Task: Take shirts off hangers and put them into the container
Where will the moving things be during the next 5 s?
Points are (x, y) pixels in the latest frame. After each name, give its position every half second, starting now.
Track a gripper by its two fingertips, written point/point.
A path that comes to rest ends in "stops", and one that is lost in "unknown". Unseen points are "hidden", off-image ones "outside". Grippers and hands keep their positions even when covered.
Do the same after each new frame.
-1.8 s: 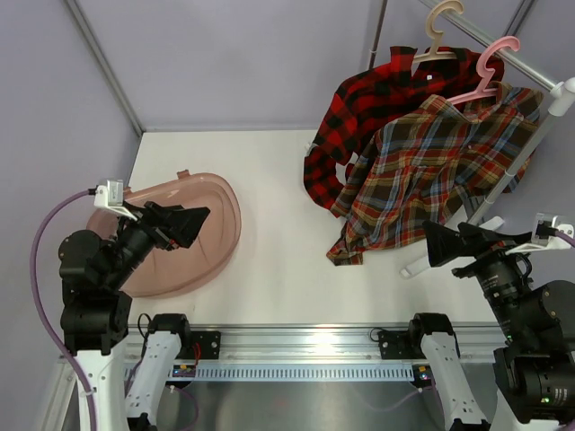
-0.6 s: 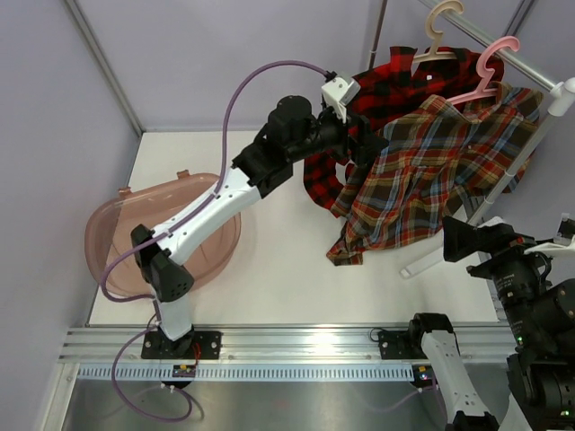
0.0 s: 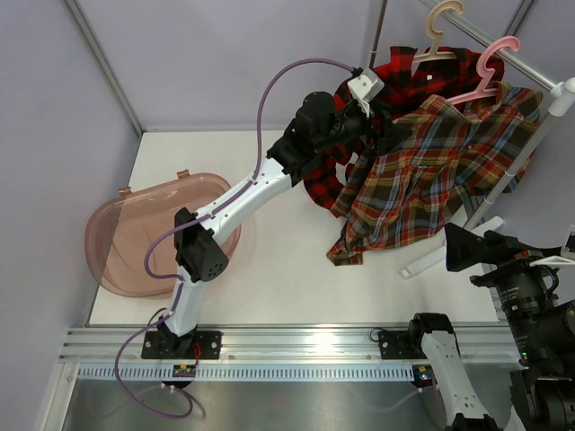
brown multicolour plaid shirt: (431, 171) (433, 171) (437, 171) (434, 164) (429, 155) (416, 158) (388, 182) (361, 206) (349, 218) stops
pink hanger: (469, 103) (472, 103) (477, 105) (477, 97) (475, 85) (460, 91) (425, 126) (390, 160) (376, 178) (380, 183) (377, 184)
robot's left gripper: (391, 108)/(410, 130) (411, 117)/(411, 118) (415, 119)/(416, 119) (418, 112)/(418, 112) (413, 95)/(413, 96) (389, 95)/(390, 95) (315, 151)/(315, 151) (307, 169)/(307, 169) (321, 180)/(322, 181) (322, 181)/(323, 181) (314, 176)/(317, 181)
robot's right gripper: (453, 221)/(490, 229) (453, 225)/(490, 231) (446, 224)/(482, 230) (444, 225)/(481, 230) (444, 223)/(480, 227) (442, 222)/(479, 226) (424, 189)/(455, 189) (399, 161)/(421, 157) (392, 156)/(412, 150) (386, 162)/(402, 158) (379, 158)/(382, 157)

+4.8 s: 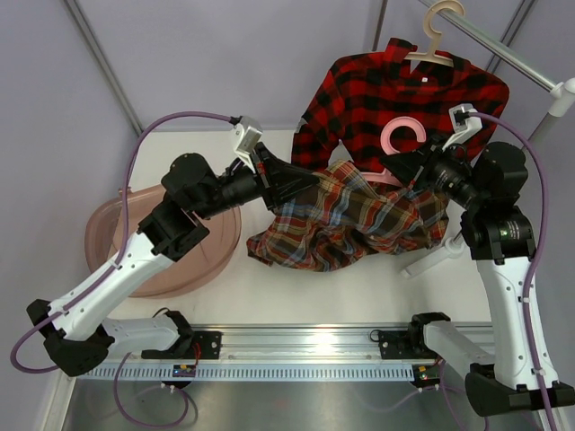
brown multicolour plaid shirt: (349, 219) (352, 225) (355, 232) (359, 240) (362, 249) (363, 251) (363, 251) (364, 250) (358, 243) (351, 244) (350, 260)
pink hanger: (376, 181) (379, 190) (382, 200) (384, 212) (383, 226) (383, 229) (384, 228) (385, 227) (389, 228) (390, 221) (385, 223)
robot's left gripper: (319, 178)/(319, 178) (277, 183)/(291, 204) (271, 187)/(293, 208) (252, 154)/(277, 174) (283, 171)/(283, 197) (264, 165)/(273, 191) (269, 171)/(274, 199) (289, 190)/(283, 215) (285, 170)/(285, 170) (267, 143)/(267, 143) (288, 221)/(288, 221)
robot's right gripper: (383, 158)/(384, 158) (383, 158)/(386, 157) (393, 168)/(395, 168) (394, 186)/(396, 185) (395, 201)/(397, 199) (398, 202)/(400, 200) (397, 202)/(399, 201) (398, 202)/(399, 200) (406, 212)/(408, 210) (415, 219)/(417, 218) (403, 177)/(404, 175)

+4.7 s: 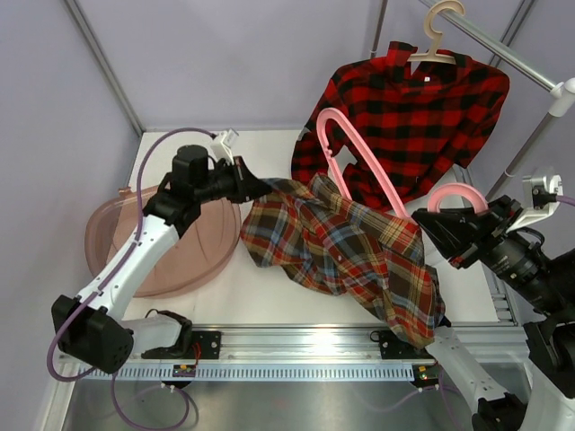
brown multicolour plaid shirt: (352, 251) (349, 268) (346, 284) (342, 301) stops
pink hanger: (391, 214) (379, 231) (368, 248) (356, 265) (356, 271) (353, 265) (358, 245) (375, 211) (394, 176) (412, 141) (458, 109)
robot's left gripper: (269, 188)/(269, 188) (304, 239)/(306, 243) (250, 184)/(268, 210) (258, 181)/(266, 204) (275, 189)/(273, 206) (281, 199)/(280, 202) (277, 203)/(276, 205) (316, 201)/(317, 203) (363, 163)/(364, 164) (376, 135)/(378, 137) (413, 102)/(415, 104)
robot's right gripper: (418, 209)/(420, 207) (382, 160)/(384, 158) (387, 203)/(388, 201) (382, 240)/(383, 239) (382, 248)/(383, 246) (378, 241)/(378, 239) (377, 240)/(389, 216) (493, 259)/(505, 247) (546, 260)/(547, 260) (549, 268)/(549, 268) (550, 274)/(550, 274)

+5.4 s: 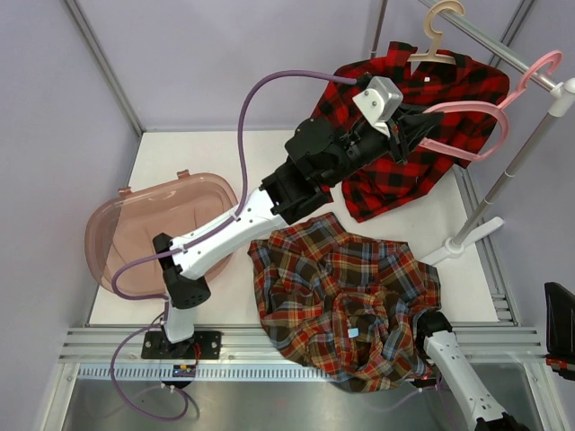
brown multicolour plaid shirt: (342, 301) (342, 301) (342, 301) (342, 301) (342, 301) (342, 301) (343, 301) (354, 280) (243, 172) (109, 155) (120, 162)
pink hanger: (481, 117) (487, 136) (498, 138) (510, 139) (506, 138) (498, 137) (494, 135) stops
robot's left gripper: (439, 109)/(441, 111) (420, 128)/(435, 146) (289, 157)/(324, 178) (299, 296)/(323, 319) (332, 313)/(351, 329) (330, 319)/(350, 331) (338, 329)/(350, 336) (328, 275)/(328, 275) (165, 76)/(165, 76) outside outside
robot's right gripper: (558, 280)/(558, 280) (530, 265)/(536, 265) (453, 243)/(479, 239) (411, 245)/(432, 239) (418, 260)/(439, 251) (422, 267)/(443, 257) (425, 269)/(447, 258) (427, 270)/(450, 259) (420, 261)/(439, 250) (398, 249)/(414, 240) (394, 249)/(410, 241)

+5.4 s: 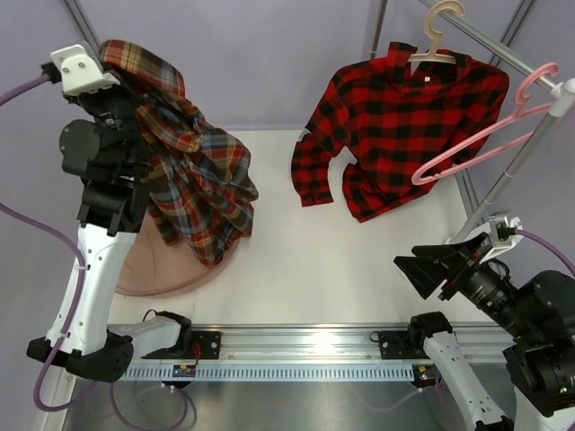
brown multicolour plaid shirt: (187, 162) (170, 195) (140, 224) (164, 240) stops
robot's left gripper: (104, 54)/(104, 54) (40, 123)/(40, 123) (35, 159)/(35, 159) (177, 212)/(177, 212) (180, 242)/(190, 232) (145, 174)/(167, 162) (267, 85)/(284, 102) (311, 66)/(320, 92) (339, 72)/(349, 101) (360, 81)/(369, 105) (364, 79)/(364, 80)
robot's right gripper: (398, 254)/(415, 245) (399, 259)/(416, 248) (401, 265)/(417, 253) (403, 270)/(419, 258) (409, 283)/(426, 267) (409, 281)/(425, 265) (415, 269)/(431, 253) (408, 263)/(422, 248) (407, 271)/(420, 250) (406, 278)/(420, 256) (406, 288)/(421, 263)

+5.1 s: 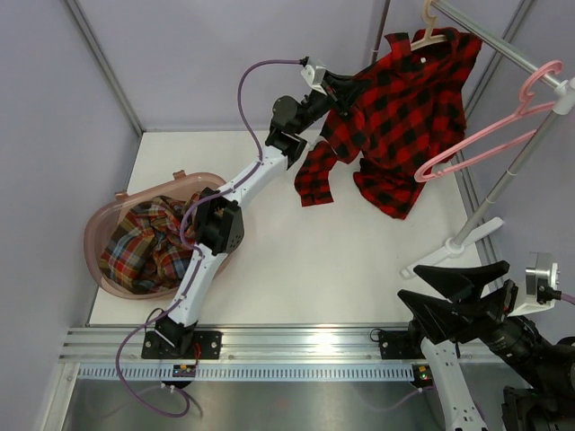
red and black checked shirt: (396, 120) (405, 125) (389, 142) (371, 159) (340, 184) (315, 207) (320, 213) (319, 212) (318, 212) (322, 211) (329, 209)
beige hanger: (422, 53) (443, 71) (418, 83) (390, 96) (365, 132) (347, 166) (356, 181) (355, 177) (354, 174) (356, 171) (362, 171)
robot's left gripper: (366, 77)/(366, 78) (380, 85)/(380, 86) (374, 74)/(374, 75) (328, 97)/(328, 98) (279, 125)/(280, 126) (286, 166)/(287, 167) (303, 175)/(304, 175) (304, 174)/(305, 175) (300, 171)/(300, 172) (287, 174)/(293, 184) (278, 193)/(288, 206)
robot's right gripper: (405, 288)/(419, 264) (403, 283)/(417, 261) (402, 287)/(417, 264) (409, 279)/(426, 257) (394, 184)/(409, 180) (397, 143)/(411, 137) (374, 151)/(387, 146) (370, 156)/(386, 152) (362, 161)/(376, 158) (364, 150)/(368, 150) (379, 145)/(384, 144)

